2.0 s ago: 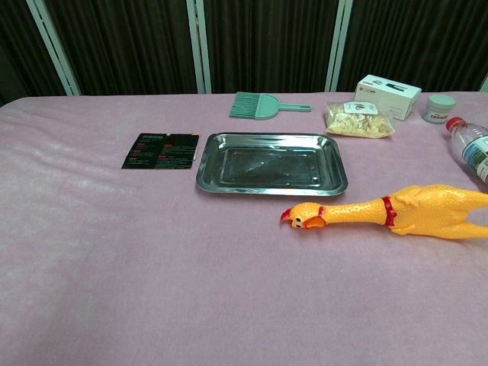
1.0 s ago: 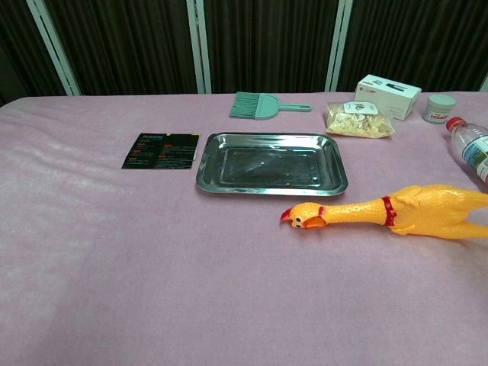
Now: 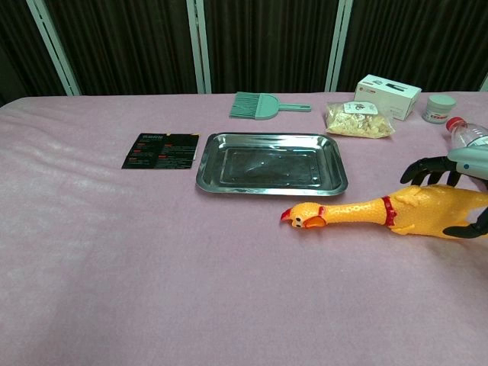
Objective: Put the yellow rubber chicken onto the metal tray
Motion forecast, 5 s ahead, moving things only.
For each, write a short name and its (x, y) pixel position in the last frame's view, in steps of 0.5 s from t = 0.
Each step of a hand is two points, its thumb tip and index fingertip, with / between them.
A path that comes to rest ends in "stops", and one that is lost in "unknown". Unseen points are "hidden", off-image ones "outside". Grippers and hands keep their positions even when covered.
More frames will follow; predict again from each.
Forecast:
yellow rubber chicken: (412, 213) (416, 212) (416, 206) (402, 153) (372, 136) (343, 135) (321, 109) (319, 100) (313, 96) (310, 100) (308, 97)
left robot hand: outside outside outside (45, 165)/(88, 80) (111, 127)/(155, 43) (197, 107)/(229, 41) (271, 101)/(286, 51) (274, 114)/(285, 70) (282, 111)/(280, 75) (285, 107)/(278, 80) (286, 101)/(274, 80)
right robot hand: (444, 231)/(401, 181) (442, 225)/(416, 190) (441, 219)/(417, 184) (428, 167)/(405, 127) (403, 144)/(377, 107) (367, 140)/(342, 101) (339, 115)/(317, 67) (342, 107)/(320, 62) (335, 105)/(315, 60) (331, 110)/(311, 64) (327, 106)/(307, 61)

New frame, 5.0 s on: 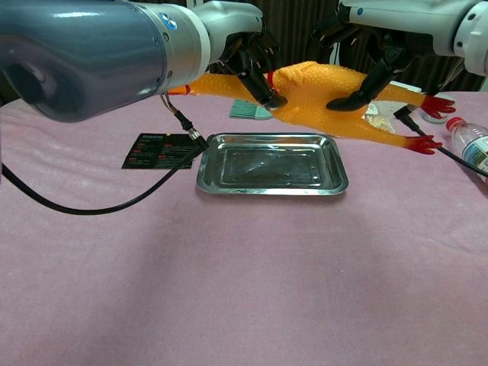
yellow rubber chicken: (308, 97) (308, 95) (311, 96) (312, 89) (314, 90) (313, 90) (312, 86) (313, 85) (313, 85) (314, 79) (319, 83)
left robot hand: (286, 101)/(274, 80) (287, 95)/(274, 79) (284, 105)/(270, 88) (288, 89)/(272, 80) (288, 90)/(272, 83) (288, 93)/(271, 85) (289, 88)/(272, 81) (290, 88)/(272, 81) (291, 104)/(272, 83) (293, 91)/(276, 74) (289, 92)/(278, 58)
right robot hand: (327, 106)/(307, 61) (329, 104)/(310, 59) (330, 104)/(312, 60) (329, 98)/(312, 54) (331, 99)/(314, 56) (330, 99)/(314, 56) (326, 94)/(311, 51) (328, 94)/(313, 51) (328, 91)/(314, 50) (327, 84)/(315, 43) (333, 88)/(322, 46)

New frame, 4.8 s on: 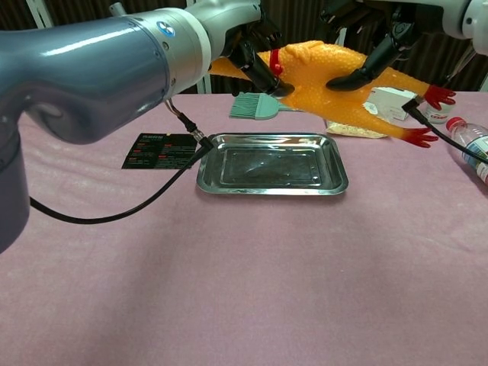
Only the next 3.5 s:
yellow rubber chicken: (313, 79) (329, 88) (326, 108) (291, 122) (286, 141) (287, 150) stops
left robot hand: (293, 89)/(275, 72) (283, 97)/(282, 37) (187, 79)/(191, 3) (69, 95)/(73, 14) (23, 118)/(32, 37) (22, 128)/(33, 49) (18, 123)/(26, 43) outside
right robot hand: (326, 85)/(315, 43) (344, 92)/(332, 52) (342, 108)/(329, 72) (307, 121)/(295, 89) (297, 140)/(288, 115) (301, 140)/(282, 113) (319, 114)/(297, 74) outside

